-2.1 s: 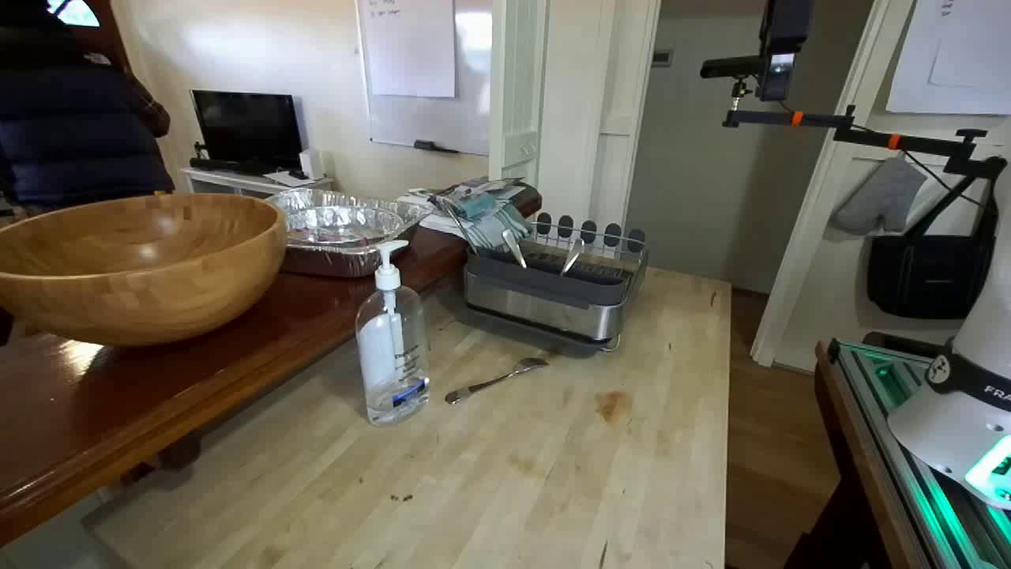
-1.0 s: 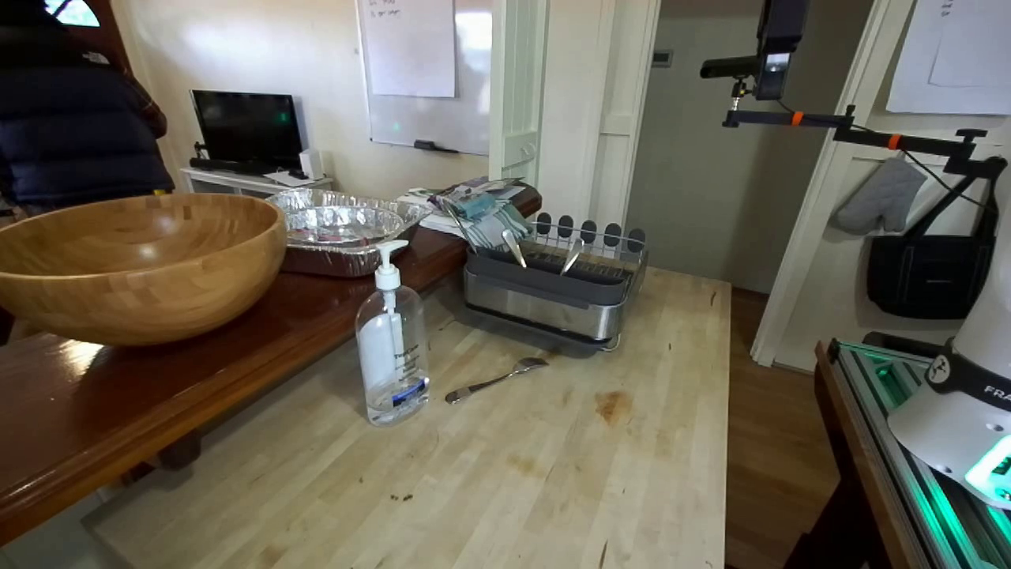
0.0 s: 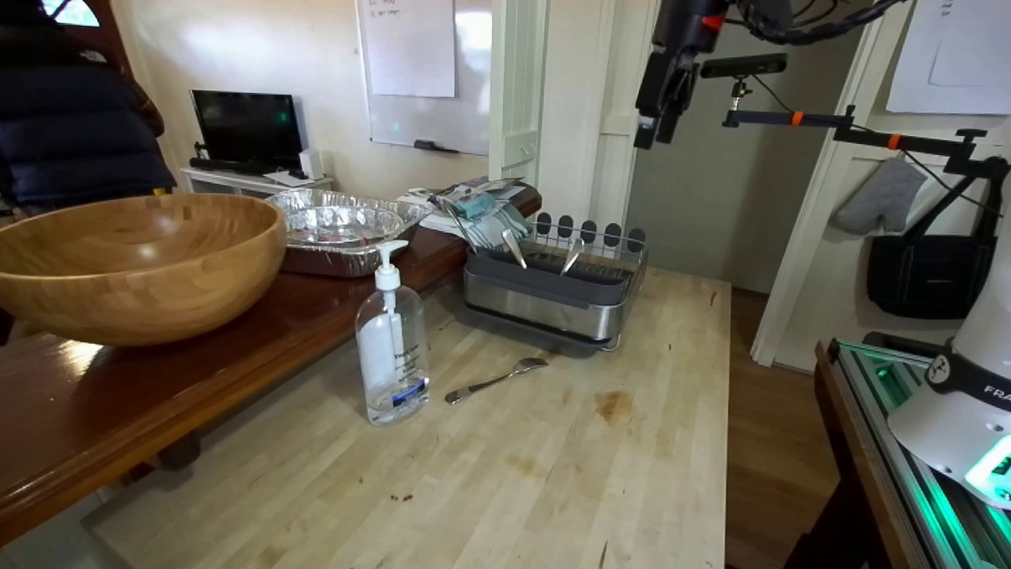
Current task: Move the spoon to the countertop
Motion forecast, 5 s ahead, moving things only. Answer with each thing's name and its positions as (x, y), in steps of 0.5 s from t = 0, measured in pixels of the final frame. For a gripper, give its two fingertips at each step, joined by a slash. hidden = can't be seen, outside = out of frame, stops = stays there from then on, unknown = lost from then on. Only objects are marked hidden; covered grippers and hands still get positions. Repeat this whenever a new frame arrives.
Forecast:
gripper: (661, 142)/(643, 149) (660, 144)/(641, 150) (627, 157)/(611, 161) (610, 185)/(595, 186) (604, 215)/(589, 218) (601, 220)/(585, 225) (595, 218)/(578, 221) (588, 234)/(571, 238) (580, 245)/(565, 249) (567, 255)/(561, 257) (564, 256)/(563, 256)

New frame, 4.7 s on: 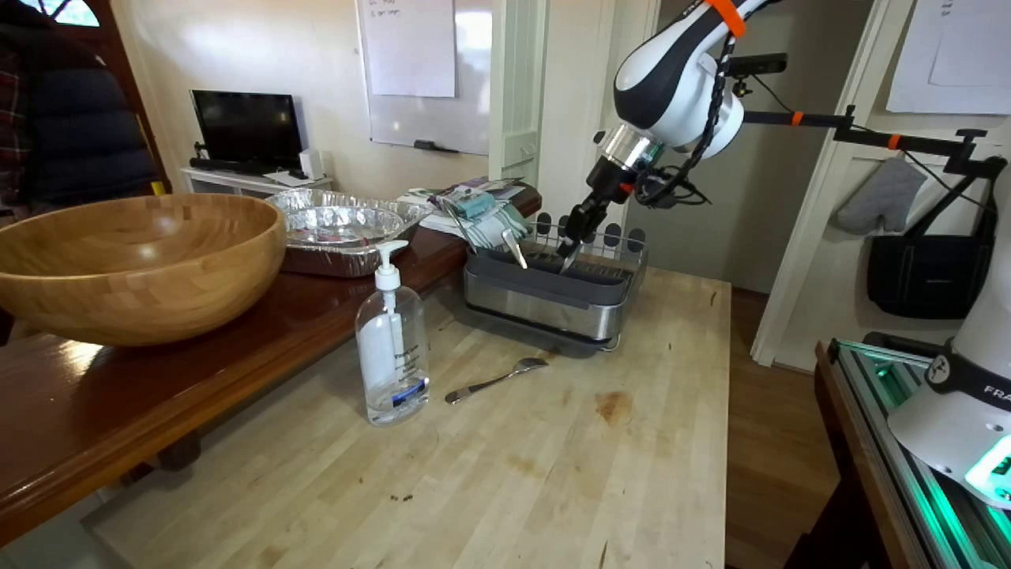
metal spoon: (559, 278) (554, 275) (549, 259) (545, 231) (545, 226) (550, 265) (557, 311) (552, 331) (520, 326) (497, 335) (482, 344)
gripper: (565, 256)/(562, 257) (564, 256)/(563, 256) (557, 231)/(556, 231) (557, 200)/(557, 200) (558, 188)/(558, 189) (562, 224)/(562, 225) (565, 272)/(566, 273) (559, 295)/(559, 296) (529, 291)/(528, 292) (502, 289)/(501, 291) (493, 317)/(492, 319)

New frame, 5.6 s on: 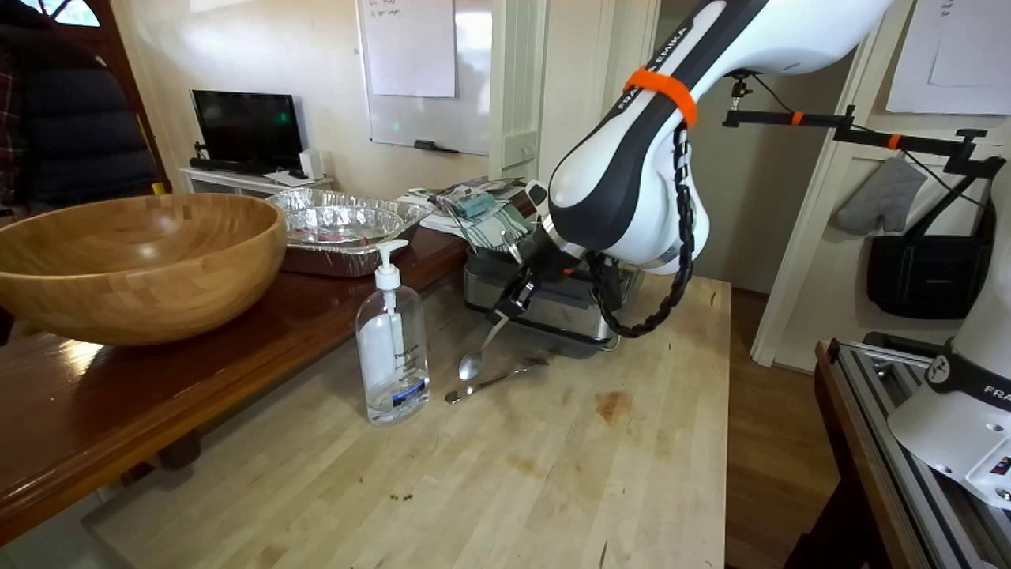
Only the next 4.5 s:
metal spoon: (480, 351) (484, 353) (511, 359) (520, 364) (518, 371) (515, 383) stops
gripper: (491, 319)/(490, 321) (498, 323)/(498, 325) (535, 353)/(535, 355) (549, 368)/(549, 370) (544, 367)/(543, 371) (536, 347)/(534, 371) (532, 325)/(524, 358) (534, 299)/(522, 327) (561, 268)/(547, 290) (573, 240)/(560, 259)

